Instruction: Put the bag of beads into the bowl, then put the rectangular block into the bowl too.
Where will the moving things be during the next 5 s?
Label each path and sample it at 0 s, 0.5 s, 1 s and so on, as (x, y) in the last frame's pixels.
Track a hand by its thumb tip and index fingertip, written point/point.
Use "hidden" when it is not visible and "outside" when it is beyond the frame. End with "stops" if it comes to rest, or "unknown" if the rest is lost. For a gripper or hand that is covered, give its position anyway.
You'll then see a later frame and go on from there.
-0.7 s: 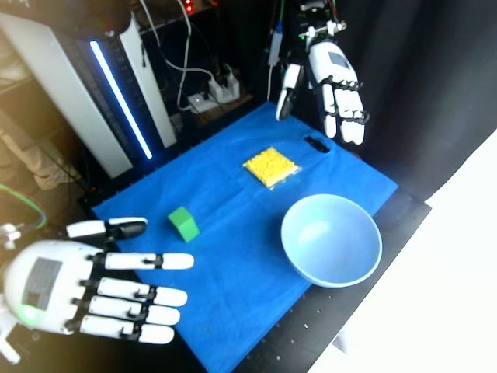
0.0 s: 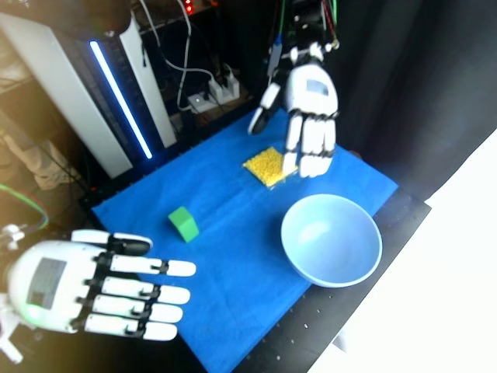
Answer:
bag of yellow beads: (270, 167) (285, 155) (300, 144) (315, 132) (330, 222) (331, 253) stops
green rectangular block: (183, 224) (183, 224) (183, 224) (183, 224) (183, 224) (183, 224) (183, 224) (183, 223) (184, 224) (208, 223) (239, 217)
left robot hand: (150, 246)/(194, 269) (151, 246)/(195, 269) (152, 246)/(196, 268) (153, 246)/(196, 268) (161, 243)/(207, 263) (168, 219)/(214, 231) (168, 211)/(214, 218) (171, 217)/(206, 229) (171, 221)/(202, 234) (192, 219)/(228, 233) (249, 208)/(293, 217)
right robot hand: (252, 132)/(287, 172) (270, 128)/(301, 161) (288, 125)/(315, 150) (305, 121)/(329, 140) (318, 193)/(359, 226) (296, 146)/(350, 176) (290, 123)/(342, 138) (287, 126)/(338, 143) (285, 129)/(333, 147) (281, 131)/(328, 151) (277, 132)/(324, 155)

